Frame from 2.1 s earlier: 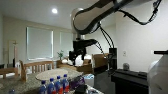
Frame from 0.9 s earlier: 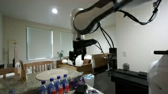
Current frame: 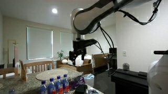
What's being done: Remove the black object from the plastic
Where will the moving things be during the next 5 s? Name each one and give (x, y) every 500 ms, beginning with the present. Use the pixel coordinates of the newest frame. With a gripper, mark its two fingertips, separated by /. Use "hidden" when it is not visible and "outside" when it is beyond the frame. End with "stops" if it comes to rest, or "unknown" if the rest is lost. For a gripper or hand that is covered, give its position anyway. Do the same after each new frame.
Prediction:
gripper: (83, 60)/(74, 65) (83, 60)/(74, 65) (83, 60)/(74, 65) (83, 60)/(74, 65) (83, 60)/(74, 65) (83, 60)/(75, 64) (81, 62)/(74, 67) (85, 76)/(79, 79) (85, 76)/(79, 79) (84, 69)/(77, 70) (84, 70)/(77, 71)

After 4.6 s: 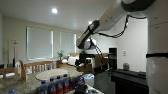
gripper: (84, 68)/(78, 70) (84, 70)/(77, 71) (84, 70)/(77, 71) (83, 69)/(76, 70) (82, 72)/(76, 73) (82, 71)/(76, 72) (80, 73)/(74, 75) (79, 77)/(73, 79) (79, 79)/(73, 81) (76, 80)/(74, 81) (75, 81)/(74, 81)

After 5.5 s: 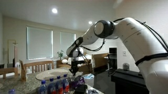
gripper: (75, 76)/(74, 77) (80, 79)/(76, 80) (83, 78)/(77, 80) (84, 80)/(78, 83) (82, 81)/(78, 83) (80, 82)/(79, 83) (79, 82)/(79, 82) (78, 81)/(76, 82) (80, 81)/(74, 81) (81, 82)/(73, 82) (80, 84)/(74, 83)

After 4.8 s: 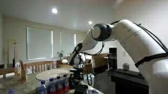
small black object: (76, 83) (76, 83) (75, 81) (76, 76) (76, 71) (73, 72) (69, 77) (63, 85) (57, 92) hidden hidden
gripper: (81, 83)/(73, 83) (79, 83)/(74, 83) (77, 82)/(75, 82) (77, 78)/(75, 78) (77, 71)/(76, 71) (74, 71)/(73, 71) (70, 78)/(68, 78) (63, 85)/(61, 85) outside outside outside

